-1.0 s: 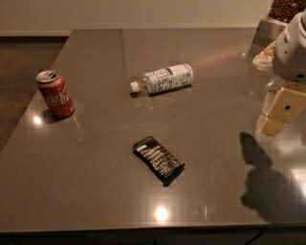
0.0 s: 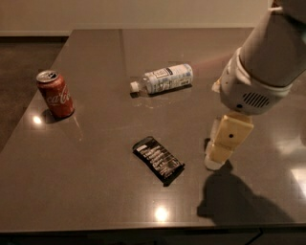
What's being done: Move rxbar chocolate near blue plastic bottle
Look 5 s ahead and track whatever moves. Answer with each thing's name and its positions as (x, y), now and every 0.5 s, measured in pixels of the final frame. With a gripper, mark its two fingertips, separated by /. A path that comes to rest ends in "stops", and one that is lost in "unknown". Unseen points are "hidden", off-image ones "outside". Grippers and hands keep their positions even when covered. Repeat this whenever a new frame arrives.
black chocolate RXBAR: (159, 160) (159, 160) (159, 160) (159, 160) (158, 160) (157, 161) (160, 147) (166, 126) (171, 105) (179, 91) (182, 97)
robot gripper: (212, 166)/(214, 88) (189, 174)/(196, 103) (165, 182)/(178, 117) (150, 185)/(164, 131) (151, 178)/(162, 141) (151, 171)/(159, 152) (156, 153)/(161, 140) (162, 128)/(167, 118) (168, 104)/(172, 96) (176, 91)/(180, 84) (182, 91)/(187, 81)

